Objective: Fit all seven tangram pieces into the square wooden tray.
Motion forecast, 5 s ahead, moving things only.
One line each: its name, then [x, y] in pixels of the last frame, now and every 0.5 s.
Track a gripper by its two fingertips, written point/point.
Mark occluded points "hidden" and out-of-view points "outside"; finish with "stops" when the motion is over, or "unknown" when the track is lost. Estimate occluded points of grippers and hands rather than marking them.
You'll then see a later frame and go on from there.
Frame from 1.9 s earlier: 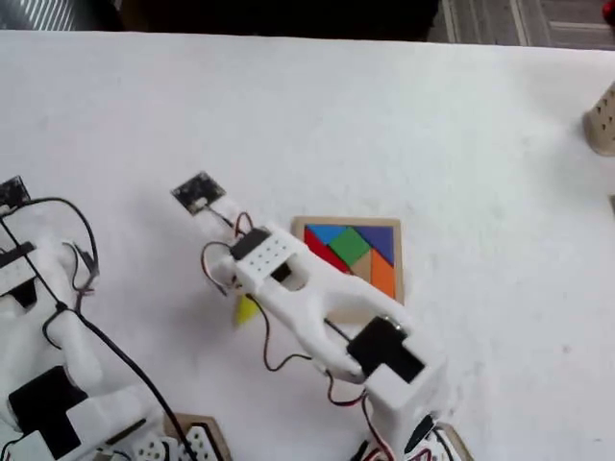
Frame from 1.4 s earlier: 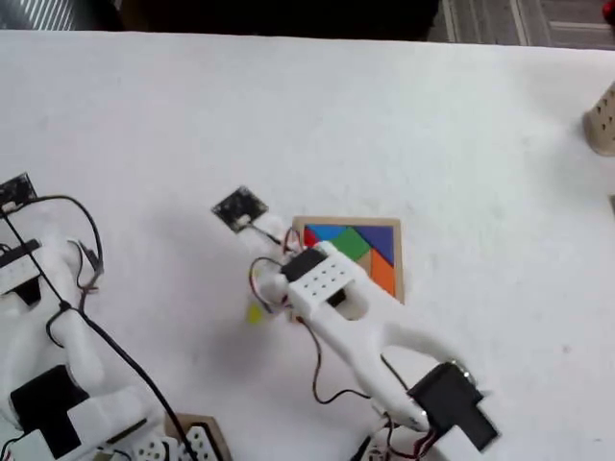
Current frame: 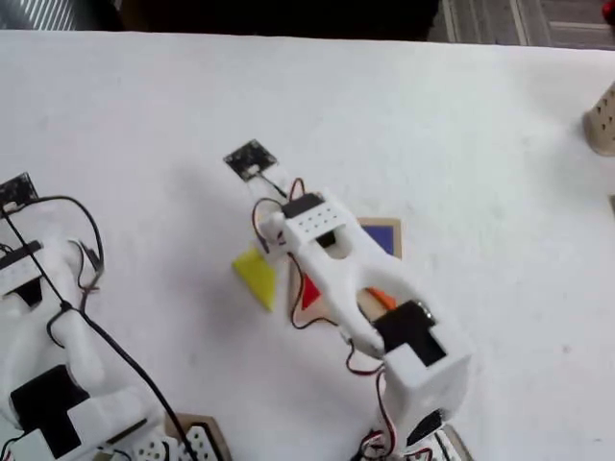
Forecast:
yellow triangle tangram piece: [259, 270] [259, 267] [259, 267] [262, 265] [262, 263] [259, 261] [258, 256] [251, 254] [244, 251] stops
right gripper: [276, 258]/[267, 252] [266, 253]/[255, 243] [251, 276]/[240, 266] [242, 295]/[231, 290] [241, 307]/[230, 303] [241, 311]/[231, 308] [243, 303]/[234, 297] [234, 300]/[224, 295] [225, 297]/[214, 293] [224, 287]/[212, 280] [227, 278]/[215, 269]

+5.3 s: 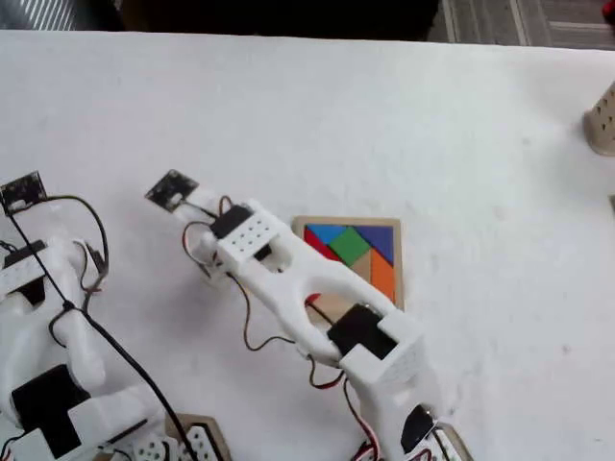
yellow triangle tangram piece: hidden [230, 249] hidden hidden [216, 226] [216, 226] hidden hidden hidden [209, 217] [211, 220]
left gripper: [88, 285]/[105, 271] [88, 285]/[105, 271] [88, 285]/[105, 271] [88, 285]/[105, 271] [88, 285]/[105, 271] [88, 285]/[105, 271] [83, 287]/[99, 272] [75, 289]/[89, 275] stops
right gripper: [221, 283]/[209, 278] [209, 299]/[197, 294] [208, 291]/[197, 285] [209, 281]/[199, 272] [225, 264]/[214, 256] [231, 259]/[220, 248] [217, 255]/[207, 245] [195, 247]/[185, 243] [201, 232]/[191, 227] [207, 218]/[197, 212] [209, 217]/[199, 210]

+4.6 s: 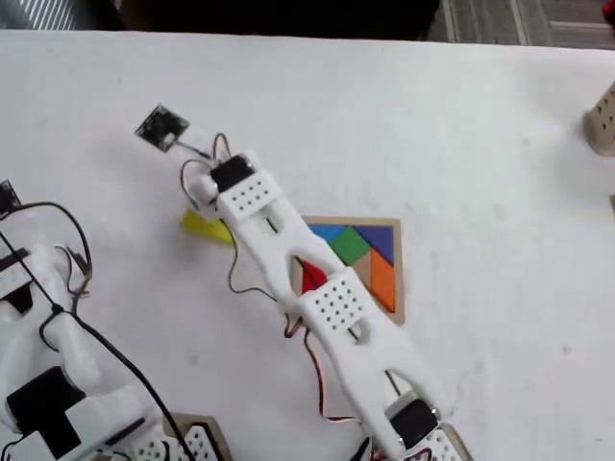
yellow triangle tangram piece: [209, 217] [211, 221] [213, 225] [218, 235] [223, 243] [229, 252] [235, 268] [237, 282] [237, 285] stops
right gripper: [209, 215]/[198, 208] [209, 217]/[199, 211] [210, 220]/[199, 213] [214, 223]/[203, 216] [217, 228]/[205, 218] [221, 235]/[207, 222] [232, 248]/[214, 228] [247, 268]/[226, 244] [267, 301]/[247, 285] [251, 305]/[227, 290] [245, 308]/[221, 293]

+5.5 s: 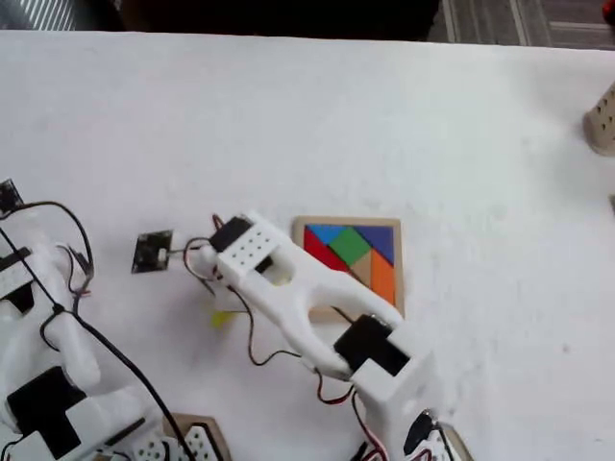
yellow triangle tangram piece: [236, 292] [235, 295] [234, 298] hidden hidden hidden hidden [230, 271] [233, 272] [236, 275] [234, 279]
right gripper: [240, 310]/[215, 296] [244, 316]/[217, 298] [245, 321]/[217, 301] [233, 322]/[209, 308] [221, 324]/[201, 316] [214, 319]/[196, 315] [226, 291]/[208, 280] [230, 276]/[211, 260] [224, 279]/[205, 264] [228, 290]/[207, 272] [221, 302]/[199, 284]

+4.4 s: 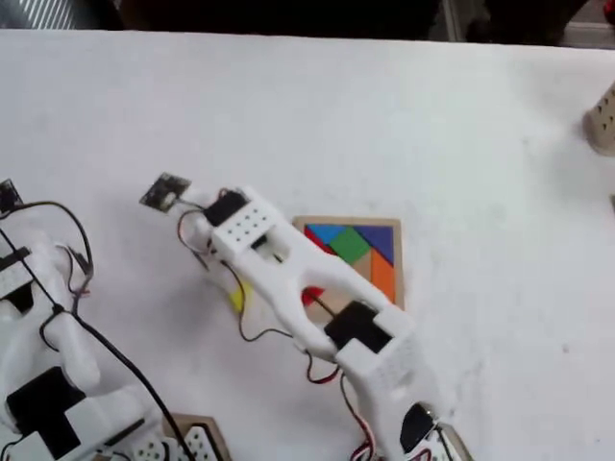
left gripper: [76, 289]/[91, 275] [76, 289]/[91, 275] [76, 289]/[91, 275] [76, 289]/[91, 275] [76, 289]/[91, 275] [76, 289]/[91, 275] [76, 289]/[91, 275] [76, 289]/[91, 275] [108, 293]/[126, 284] [142, 292]/[162, 285] [184, 276]/[222, 262]
right gripper: [230, 287]/[209, 270] [223, 299]/[201, 282] [216, 311]/[193, 294] [209, 324]/[184, 306] [218, 318]/[194, 299] [218, 306]/[196, 288] [214, 306]/[190, 286] [209, 312]/[183, 291] [277, 291]/[259, 271] [301, 324]/[289, 313] [359, 301]/[353, 283]

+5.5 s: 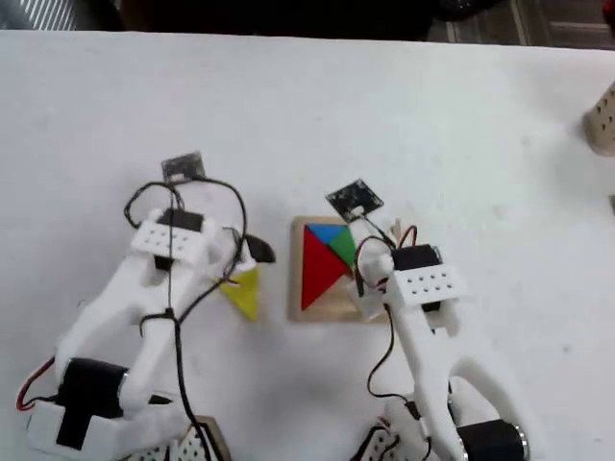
yellow triangle tangram piece: [236, 282] [237, 280] [239, 277] [232, 267] [223, 255] [221, 255] [221, 254] [220, 254] [220, 254] [218, 254] [215, 255]
left gripper: [211, 277]/[275, 259] [213, 280]/[288, 255] [215, 282]/[289, 257] [211, 277]/[272, 260] [207, 271]/[253, 263] [188, 272]/[250, 246] [189, 273]/[249, 244] [191, 272]/[246, 234] [193, 270]/[245, 230] [193, 266]/[244, 233] [191, 262]/[241, 237]
right gripper: [369, 316]/[361, 296] [364, 318]/[356, 298] [363, 319]/[355, 299] [363, 319]/[355, 299] [363, 319]/[355, 299] [363, 319]/[355, 299] [362, 319]/[354, 300] stops

